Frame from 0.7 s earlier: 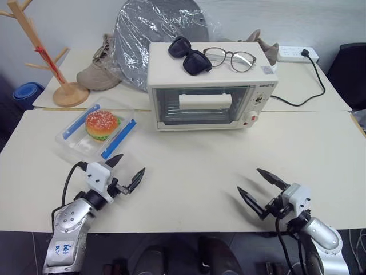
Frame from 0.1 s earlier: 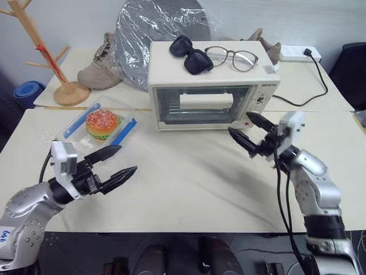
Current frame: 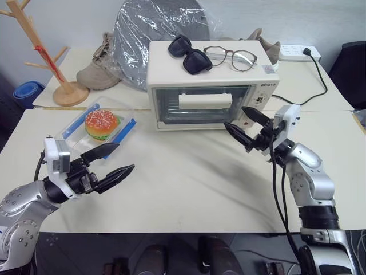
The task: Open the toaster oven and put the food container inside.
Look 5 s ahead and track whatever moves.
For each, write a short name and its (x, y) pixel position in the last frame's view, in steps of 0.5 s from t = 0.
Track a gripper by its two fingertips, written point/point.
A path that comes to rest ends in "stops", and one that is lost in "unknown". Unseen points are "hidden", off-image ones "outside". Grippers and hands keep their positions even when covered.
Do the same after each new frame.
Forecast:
clear food container with blue clips: (97, 131) (97, 131) (96, 131) (98, 130) (95, 131) (97, 131) (97, 130) (91, 136) (98, 146) (136, 145) (186, 140)
toy hamburger: (102, 125) (101, 125) (101, 124) (104, 124) (100, 125) (102, 124) (103, 124) (97, 132) (105, 142) (139, 144) (186, 139)
glass oven door with white handle: (202, 107) (203, 117) (203, 127) (203, 144) (200, 148) (200, 151) (201, 151) (196, 151) (197, 151) (201, 149) (202, 149)
left gripper: (120, 144)/(135, 165) (139, 137)/(149, 151) (159, 131)/(164, 138) (177, 140)/(178, 142) (137, 145)/(146, 149) (81, 162)/(98, 163) (51, 167)/(59, 170) (77, 146)/(64, 155) (75, 142)/(72, 144) (114, 130)/(109, 133) (158, 128)/(155, 132)
right gripper: (241, 107)/(224, 123) (239, 122)/(223, 140) (237, 137)/(222, 158) (246, 156)/(231, 179) (244, 141)/(230, 168) (234, 133)/(222, 164) (223, 139)/(214, 169) (229, 144)/(218, 171) (235, 144)/(222, 171) (243, 144)/(228, 170) (250, 145)/(230, 167)

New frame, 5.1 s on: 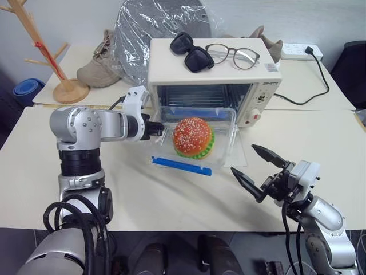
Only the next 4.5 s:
clear food container with blue clips: (194, 139) (195, 138) (201, 137) (205, 126) (204, 114) (202, 110) (201, 106) (196, 96) (195, 97) (191, 98)
toy hamburger: (193, 138) (199, 136) (206, 136) (210, 125) (208, 112) (206, 109) (205, 105) (201, 93) (199, 92) (194, 93)
glass oven door with white handle: (202, 149) (197, 149) (200, 149) (204, 149) (203, 148) (201, 145) (198, 143) (198, 141) (195, 141) (191, 141)
white toaster oven: (211, 84) (205, 84) (210, 85) (214, 85) (213, 84) (212, 82) (210, 80) (209, 77) (206, 77) (200, 78)
left gripper: (165, 127)/(162, 132) (143, 117)/(156, 124) (159, 145)/(167, 149) (180, 146)/(182, 148) (182, 130)/(184, 132) (180, 129)/(181, 131) (177, 129)/(178, 131) (171, 114)/(173, 116) (153, 124)/(158, 130) (133, 144)/(136, 169)
right gripper: (251, 145)/(230, 167) (262, 146)/(243, 167) (247, 168)/(239, 177) (227, 157)/(225, 159) (219, 134)/(217, 136) (215, 131)/(213, 132) (212, 127)/(210, 129) (207, 114)/(205, 116) (221, 116)/(219, 117) (248, 143)/(246, 145)

